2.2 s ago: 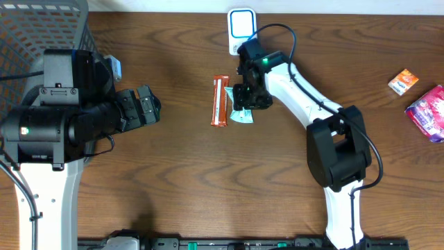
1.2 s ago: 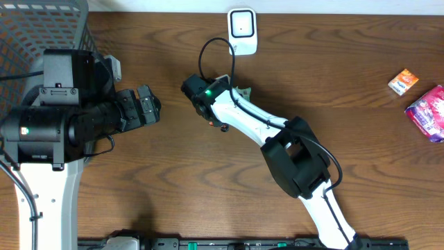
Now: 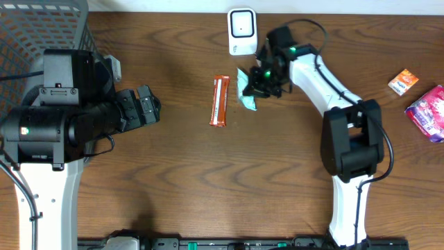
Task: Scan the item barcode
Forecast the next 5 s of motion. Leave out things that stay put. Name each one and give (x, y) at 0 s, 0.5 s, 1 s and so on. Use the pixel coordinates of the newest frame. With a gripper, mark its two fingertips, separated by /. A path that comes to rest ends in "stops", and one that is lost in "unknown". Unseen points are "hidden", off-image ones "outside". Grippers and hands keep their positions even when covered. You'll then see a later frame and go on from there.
teal wipes packet: (246, 90) (259, 96) (275, 101) (272, 91) (262, 66) (252, 41) (244, 15) (243, 20) (320, 50) (382, 82) (388, 100)
robot's right gripper: (245, 93)/(246, 94) (271, 103)/(273, 106) (284, 85)/(298, 98) (272, 102)/(285, 109) (267, 93)/(267, 93) (249, 39)/(249, 39) (241, 16)/(241, 16) (239, 29)/(239, 29) (321, 39)/(321, 39) (401, 85)/(404, 89) (387, 78)/(393, 89)

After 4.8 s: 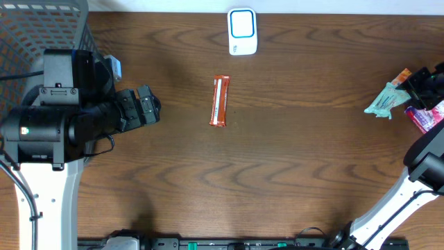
red-orange snack bar: (220, 101) (220, 101) (220, 101) (220, 101) (221, 101) (222, 103) (227, 98) (241, 98) (244, 102) (244, 102) hidden
robot's right gripper: (400, 86)/(407, 98) (337, 65)/(348, 80) (237, 83)/(259, 89) (206, 90)/(226, 91) (209, 95)/(227, 96) (223, 98)/(228, 98) (222, 96)/(222, 96) (241, 99)/(245, 101) (254, 100)/(265, 107) (229, 98)/(247, 99) (238, 96)/(254, 98)

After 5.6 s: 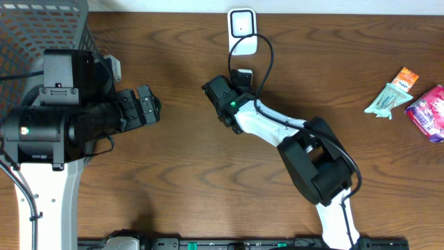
red-orange snack bar: hidden hidden (246, 99) (248, 105) (256, 109) (258, 110) (259, 110) (263, 107) (269, 102) (273, 100) (287, 93)
robot's right gripper: (237, 98)/(252, 99) (245, 101)/(246, 101) (242, 98)/(242, 98) (251, 106)/(252, 107) (256, 98)/(263, 107) (248, 97)/(268, 99) (260, 102)/(260, 102) (265, 121)/(265, 121) (274, 99)/(274, 99) (268, 107)/(268, 107) (286, 102)/(286, 102)

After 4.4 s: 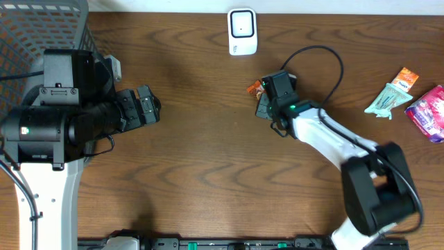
red-orange snack bar: (269, 101) (287, 93) (287, 93) (286, 94) (285, 105) (283, 124) (279, 143) (277, 145) (277, 144) (271, 146) (263, 146)
robot's right gripper: (268, 105)/(268, 105) (288, 104)/(288, 104) (273, 85)/(283, 89) (261, 84)/(274, 85) (264, 97)/(264, 97) (260, 113)/(260, 113) (249, 128)/(275, 126) (280, 135)/(302, 136) (289, 126)/(317, 129) (285, 139)/(298, 141) (280, 150)/(280, 150)

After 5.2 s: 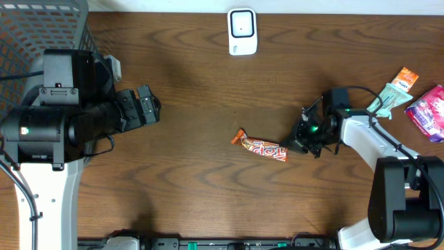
red-orange snack bar: (260, 146) (260, 147) (260, 147) (260, 147) (258, 147) (251, 124) (244, 77) (245, 48) (246, 19) (316, 45) (383, 81)
robot's right gripper: (281, 144)/(282, 144) (278, 118)/(299, 122) (250, 148)/(265, 130) (255, 153)/(264, 142) (252, 150)/(256, 145) (246, 143)/(246, 143) (241, 53)/(241, 53) (249, 16)/(249, 16) (251, 10)/(251, 10) (364, 31)/(364, 32) (399, 64)/(409, 78)

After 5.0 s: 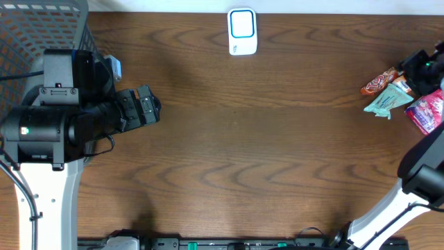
robot's right gripper: (399, 64)/(409, 78) (395, 70)/(413, 93) (331, 117)/(366, 134) (333, 120)/(370, 136) (332, 131)/(373, 139) (333, 152)/(375, 154) (317, 162)/(356, 155) (312, 167)/(349, 155) (306, 167)/(343, 150) stops

